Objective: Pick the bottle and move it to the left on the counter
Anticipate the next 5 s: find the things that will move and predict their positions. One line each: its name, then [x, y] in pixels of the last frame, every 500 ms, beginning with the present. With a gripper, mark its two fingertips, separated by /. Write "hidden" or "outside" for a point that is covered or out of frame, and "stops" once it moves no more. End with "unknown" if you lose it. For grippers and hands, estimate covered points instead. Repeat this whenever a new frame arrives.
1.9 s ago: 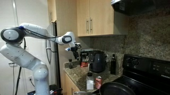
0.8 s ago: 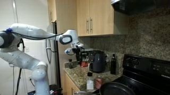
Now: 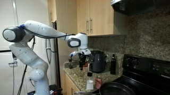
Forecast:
gripper: [82, 70]/[84, 65] [85, 71]/[87, 67] [87, 71]/[90, 67] [88, 73]/[91, 69] [88, 75]/[90, 71] [85, 78]/[89, 75] [83, 79]/[89, 77] [83, 76]/[91, 74] [84, 76]/[92, 72] [87, 75]/[95, 71] [91, 74]/[97, 69]

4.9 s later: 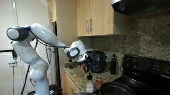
gripper: [91, 74]/[97, 69] [88, 74]/[93, 68] [87, 74]/[92, 69] [85, 75]/[91, 71] [81, 79]/[88, 75] [82, 77]/[89, 74] [84, 76]/[92, 72] [86, 77]/[94, 73] [87, 77]/[94, 74] [85, 79]/[92, 76] [85, 80]/[93, 78]

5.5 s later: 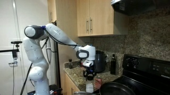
clear salt bottle with black cap: [90, 84] [91, 78] [92, 72] [91, 69] [92, 62] [91, 56] [88, 54] [86, 54] [84, 55] [79, 55] [78, 56]
gripper: [87, 80]/[93, 79] [88, 80]/[93, 79] [88, 66]/[92, 64] [88, 67]/[92, 66] [90, 55]/[92, 54] [90, 54]/[92, 53] [88, 50]/[88, 50] [87, 50]/[87, 49] [84, 52]/[83, 51] [80, 53]/[78, 52] [80, 53]/[78, 52]

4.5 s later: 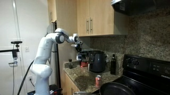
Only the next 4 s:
clear salt bottle with black cap: [79, 55] [78, 57] [77, 58] [76, 59] [76, 61] [77, 62] stops
gripper: [80, 53]/[78, 52] [80, 53]/[78, 52] [79, 55]/[76, 54] [78, 56]/[75, 56] [77, 57]/[75, 57] [78, 60]/[75, 60] [77, 60]/[75, 60] [77, 58]/[74, 58] unknown

